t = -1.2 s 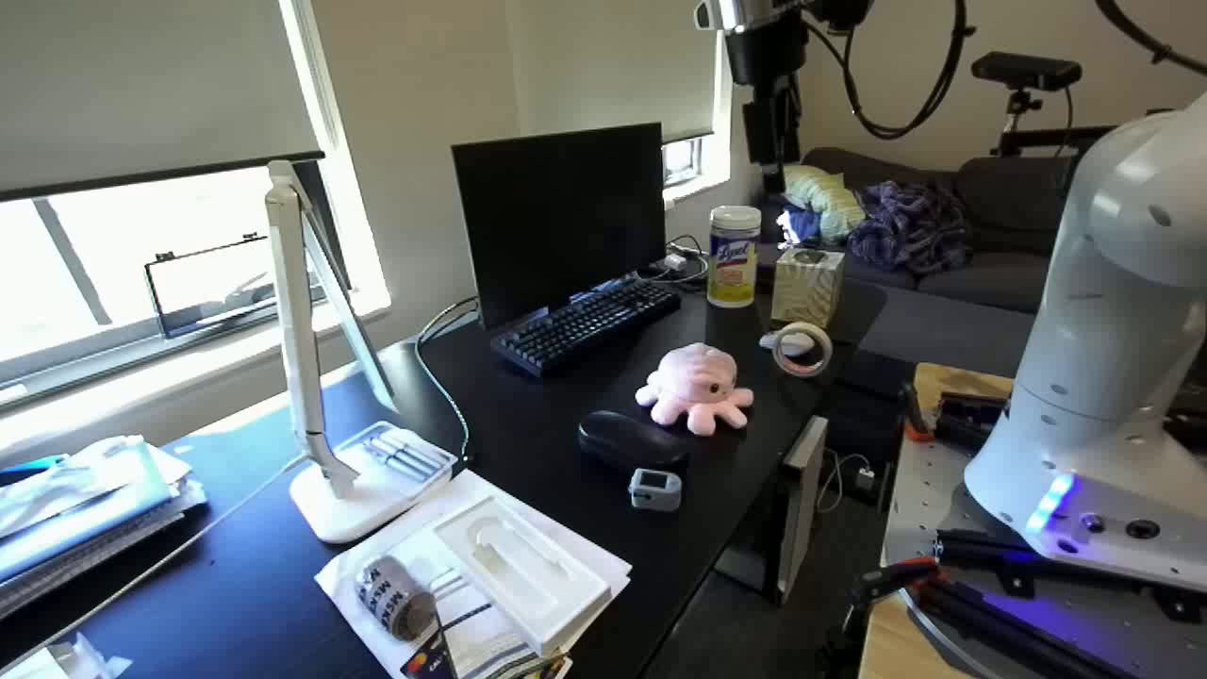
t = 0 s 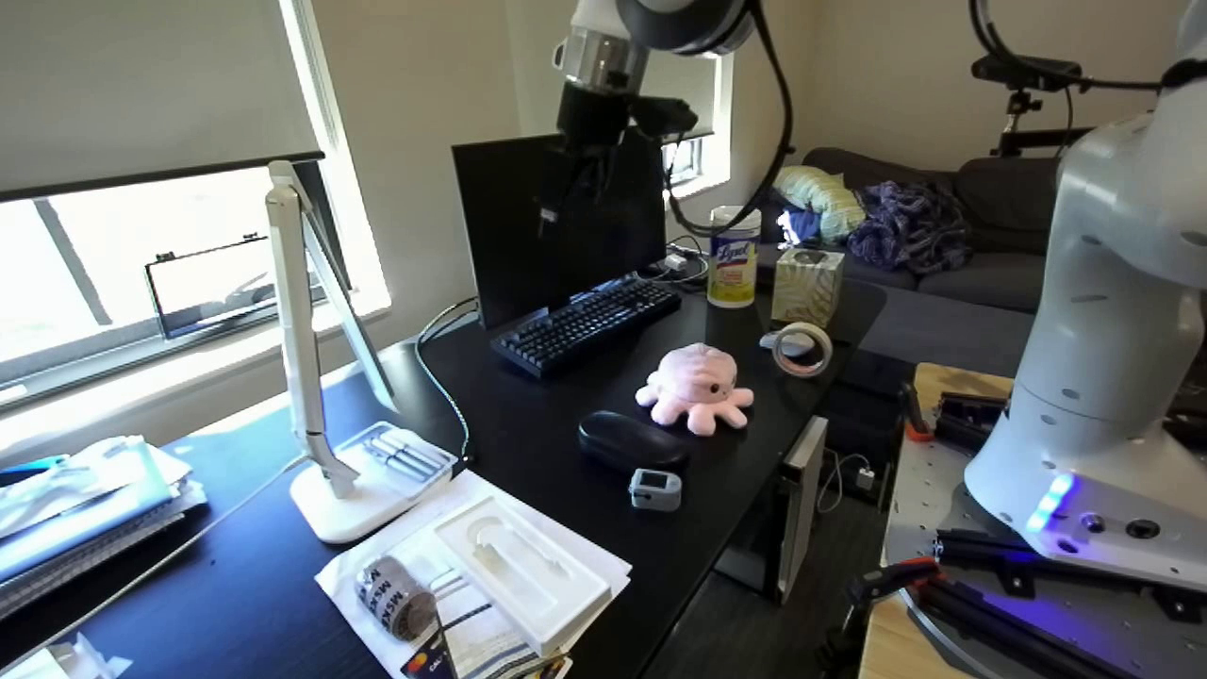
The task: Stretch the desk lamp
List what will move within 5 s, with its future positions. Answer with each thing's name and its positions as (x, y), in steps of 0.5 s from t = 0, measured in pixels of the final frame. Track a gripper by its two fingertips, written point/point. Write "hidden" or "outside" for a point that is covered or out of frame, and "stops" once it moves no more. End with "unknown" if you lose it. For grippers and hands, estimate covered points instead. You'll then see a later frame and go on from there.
white desk lamp: (347, 392) (347, 392) (347, 392) (347, 392) (348, 388) (339, 372) (324, 361) stops
gripper: (583, 223)/(552, 238) (482, 270)/(443, 284) (413, 313)/(371, 328) (385, 327)/(349, 344) (378, 333)/(364, 345) (409, 275)/(403, 283) (413, 228)/(409, 237) (414, 216)/(411, 227) (417, 206)/(415, 217) (398, 258)/(392, 293) (431, 468)/(419, 547)

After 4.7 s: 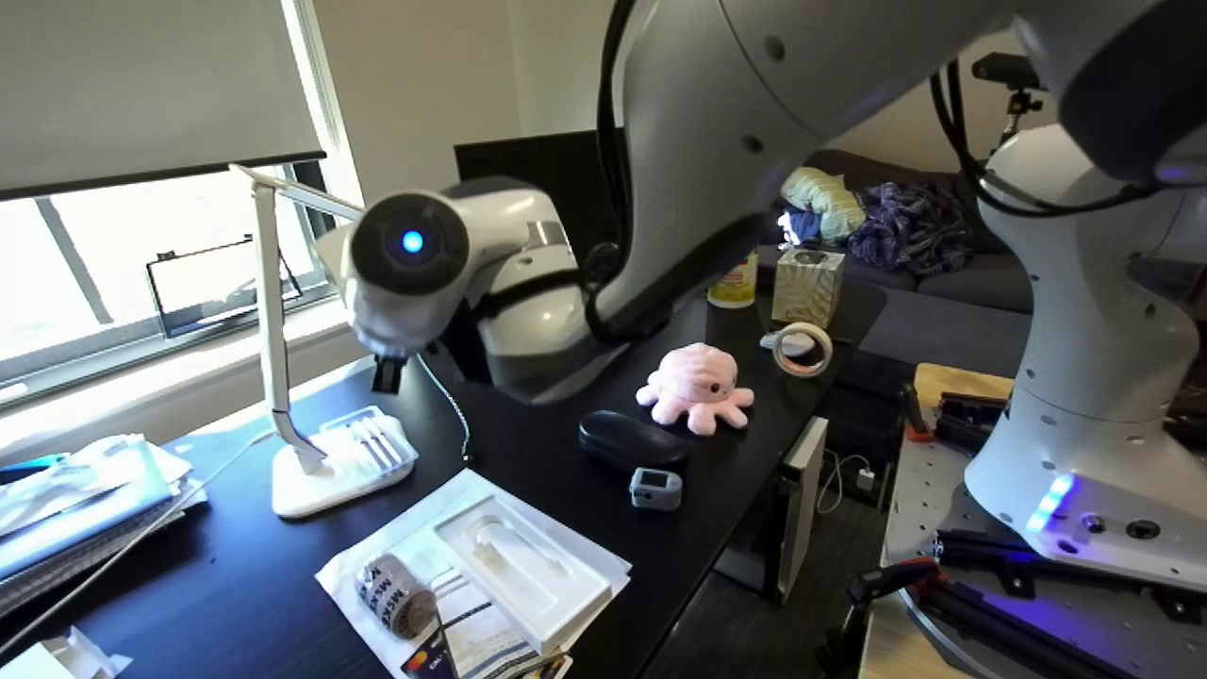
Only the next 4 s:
rolled gray sock: (394, 596) (381, 619) (368, 642) (366, 645) (347, 629) (293, 637) (268, 646) stops
white packaging tray: (521, 568) hidden hidden hidden (490, 607) stops
gripper: (397, 315)/(387, 363) (447, 506)/(424, 590) (469, 555)/(432, 643) (469, 555)/(432, 643) (458, 543)/(419, 629) (404, 338)/(361, 408) (420, 178)/(377, 244) (510, 148)/(471, 207) (602, 204)/(559, 240)

